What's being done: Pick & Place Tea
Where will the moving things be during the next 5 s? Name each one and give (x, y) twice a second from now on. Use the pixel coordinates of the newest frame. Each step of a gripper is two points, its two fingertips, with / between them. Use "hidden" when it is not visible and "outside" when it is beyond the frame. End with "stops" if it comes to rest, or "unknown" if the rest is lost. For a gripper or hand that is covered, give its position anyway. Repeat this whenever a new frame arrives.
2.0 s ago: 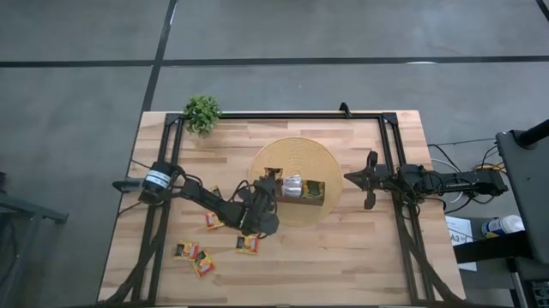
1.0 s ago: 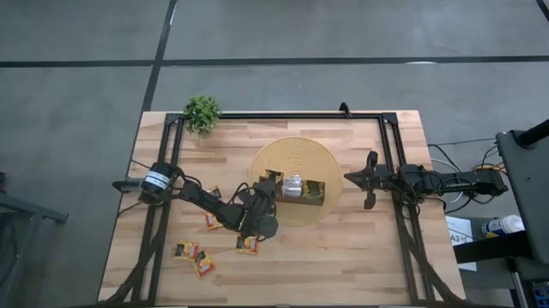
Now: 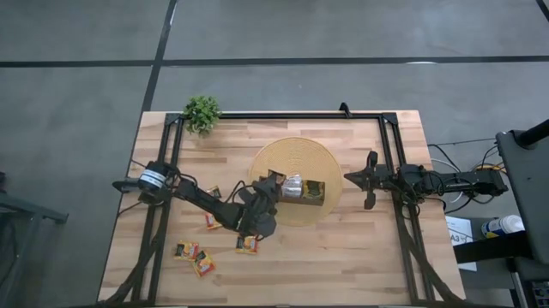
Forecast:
robot's left gripper: (276, 178)/(273, 172) (276, 176)/(274, 171) (275, 176)/(273, 171) (274, 178)/(273, 172) (273, 180)/(273, 174) (271, 181)/(270, 175) (275, 181)/(280, 182) (261, 173)/(262, 183) (263, 174)/(264, 183) (270, 169)/(269, 178) (267, 171)/(266, 180)

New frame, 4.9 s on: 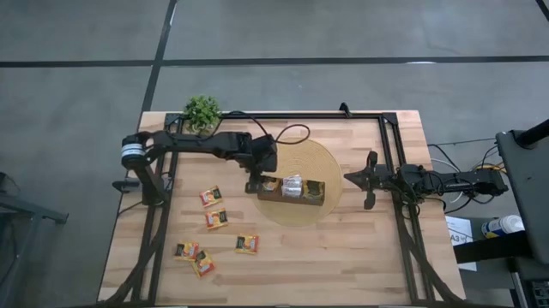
robot's left gripper: (267, 170)/(266, 180) (269, 172)/(268, 181) (269, 175)/(268, 177) (270, 166)/(270, 166) (271, 178)/(271, 178) (268, 188)/(268, 188) (266, 193)/(266, 193) (269, 175)/(269, 175) (269, 173)/(269, 177) (259, 160)/(261, 169) (236, 162)/(242, 167)

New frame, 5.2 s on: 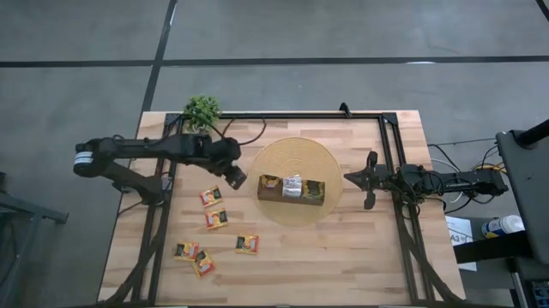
yellow tea packet: (247, 244) (247, 244) (247, 244) (247, 244) (247, 244) (249, 245) (253, 246) (244, 240) (234, 234) stops
robot's left gripper: (234, 168)/(240, 173) (231, 199)/(234, 204) (230, 222)/(235, 224) (230, 226)/(237, 227) (238, 231)/(245, 231) (241, 240)/(247, 241) (246, 238)/(246, 238) (242, 232)/(242, 232) (238, 214)/(238, 214) (234, 208)/(234, 209) (228, 208)/(234, 213)

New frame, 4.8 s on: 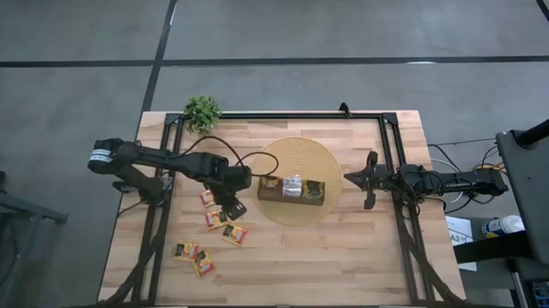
yellow tea packet: (234, 234) (234, 234) (234, 234) (234, 234) (234, 234) (235, 234) (236, 234) (226, 220) stops
robot's left gripper: (232, 208)/(234, 211) (229, 212)/(235, 219) (229, 216)/(234, 223) (230, 219)/(234, 227) (231, 221)/(235, 227) (234, 223)/(234, 223) (231, 222)/(231, 222) (232, 208)/(232, 208) (235, 202)/(235, 202) (228, 205)/(230, 209) (229, 212)/(238, 220)

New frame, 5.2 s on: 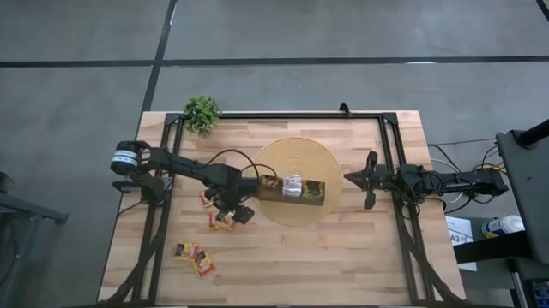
yellow tea packet: (225, 220) (223, 219) (224, 216) (232, 203) (239, 192) hidden hidden hidden hidden hidden hidden
robot's left gripper: (230, 213)/(240, 220) (227, 216)/(236, 223) (229, 217)/(233, 220) (228, 210)/(228, 210) (244, 187)/(244, 187) (263, 177)/(263, 178) (271, 184)/(271, 184) (275, 186)/(274, 187) (274, 183)/(274, 189) (272, 179)/(271, 191) (261, 174)/(262, 187)

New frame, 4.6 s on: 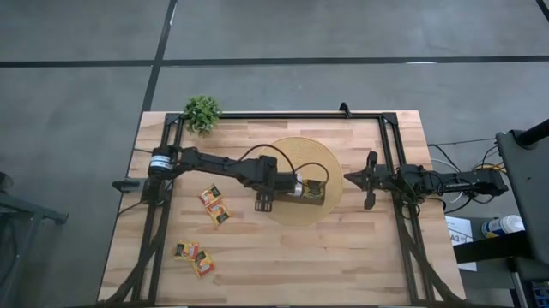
robot's left gripper: (270, 179)/(269, 190) (257, 173)/(259, 185) (244, 176)/(250, 187) (237, 196)/(242, 207) (224, 209)/(229, 220) (199, 221)/(209, 225) (187, 231)/(198, 232) (174, 242)/(185, 243) (179, 247)/(189, 248) (182, 246)/(185, 247) (187, 246)/(187, 246)

